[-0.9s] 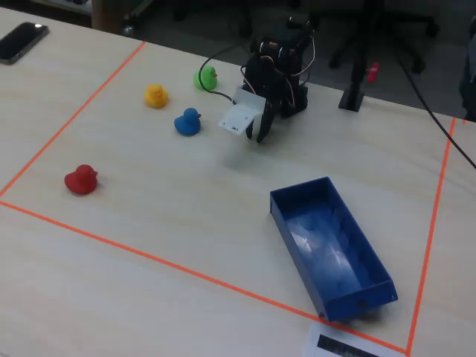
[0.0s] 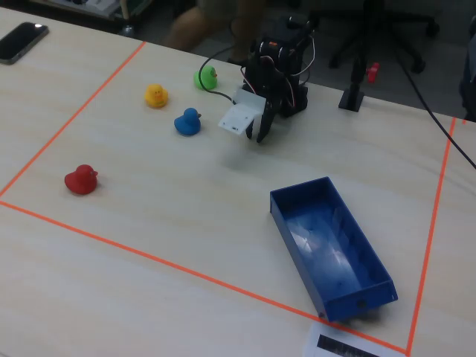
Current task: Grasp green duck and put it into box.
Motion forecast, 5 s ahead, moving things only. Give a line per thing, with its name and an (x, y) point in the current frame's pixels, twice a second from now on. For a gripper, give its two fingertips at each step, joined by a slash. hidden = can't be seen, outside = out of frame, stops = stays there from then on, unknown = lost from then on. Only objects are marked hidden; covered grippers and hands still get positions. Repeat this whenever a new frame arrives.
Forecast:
black robot gripper: (259, 142)/(250, 138) (259, 142)/(250, 138) (259, 142)/(250, 138) (259, 142)/(250, 138) (258, 141)/(250, 138) (218, 112)/(213, 109) (178, 83)/(177, 79) (138, 54)/(140, 49) (173, 54)/(166, 32) (188, 69)/(182, 48) (201, 79)/(195, 59)

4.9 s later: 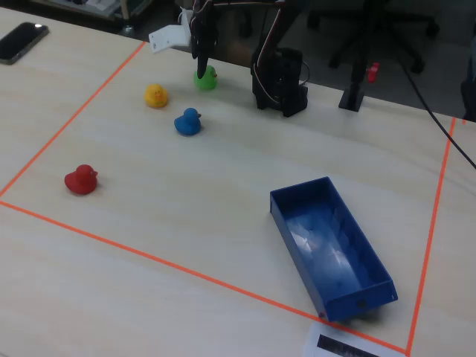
green rubber duck: (205, 78) (205, 78) (210, 75) (214, 73) (202, 80) (282, 120) (323, 176) (304, 225) (304, 228) (305, 232) (306, 233)
black robot gripper: (200, 78)/(194, 58) (202, 84)/(197, 64) (206, 82)/(203, 67) (210, 80)/(209, 71) (197, 91)/(196, 81) (282, 133)/(272, 123) (331, 182)/(312, 173) (313, 213)/(290, 205) (290, 184)/(274, 180) (268, 156)/(259, 154) (260, 144)/(254, 143)

